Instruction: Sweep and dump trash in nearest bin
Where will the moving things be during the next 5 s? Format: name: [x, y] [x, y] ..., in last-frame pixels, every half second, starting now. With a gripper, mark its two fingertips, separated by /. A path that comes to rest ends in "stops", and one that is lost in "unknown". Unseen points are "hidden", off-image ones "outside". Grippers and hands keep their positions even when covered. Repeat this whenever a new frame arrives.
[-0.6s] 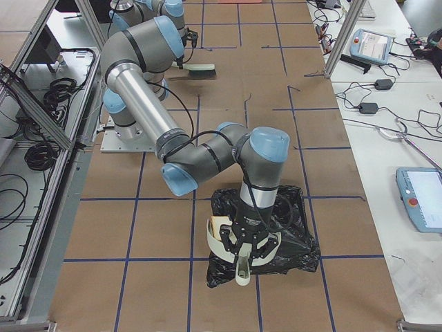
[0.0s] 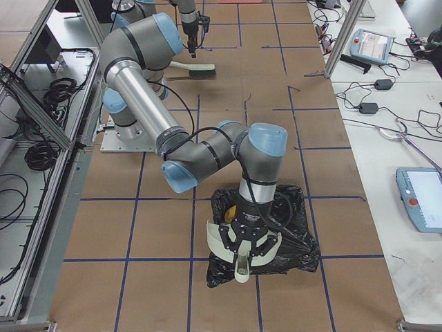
pale green dustpan: [244, 248] [250, 243] [256, 238] [262, 232] [267, 194] [272, 151] [273, 114] [269, 86] [267, 65] [267, 55] [264, 56]
robot's left gripper: [199, 44]/[197, 54] [216, 19]/[212, 29] outside/[221, 9] outside stops
robot's right gripper: [234, 266]/[246, 269] [231, 269]/[243, 272] [231, 269]/[244, 272] [253, 244]/[266, 246] [245, 201]/[256, 204] [242, 148]/[251, 150] [245, 107]/[251, 110] [241, 74]/[245, 78] [239, 55]/[241, 59] [244, 45]/[245, 49] [241, 48]/[242, 51]

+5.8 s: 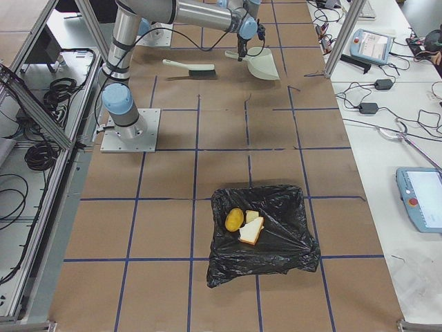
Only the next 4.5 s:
robot's right gripper: [238, 57]/[239, 61] [243, 58]/[243, 62] [244, 62]/[244, 65] [246, 62]/[246, 65] [247, 62]/[248, 66] [250, 56]/[251, 67] [251, 50]/[253, 61] [252, 49]/[254, 61] [249, 51]/[251, 64] [238, 53]/[239, 67]

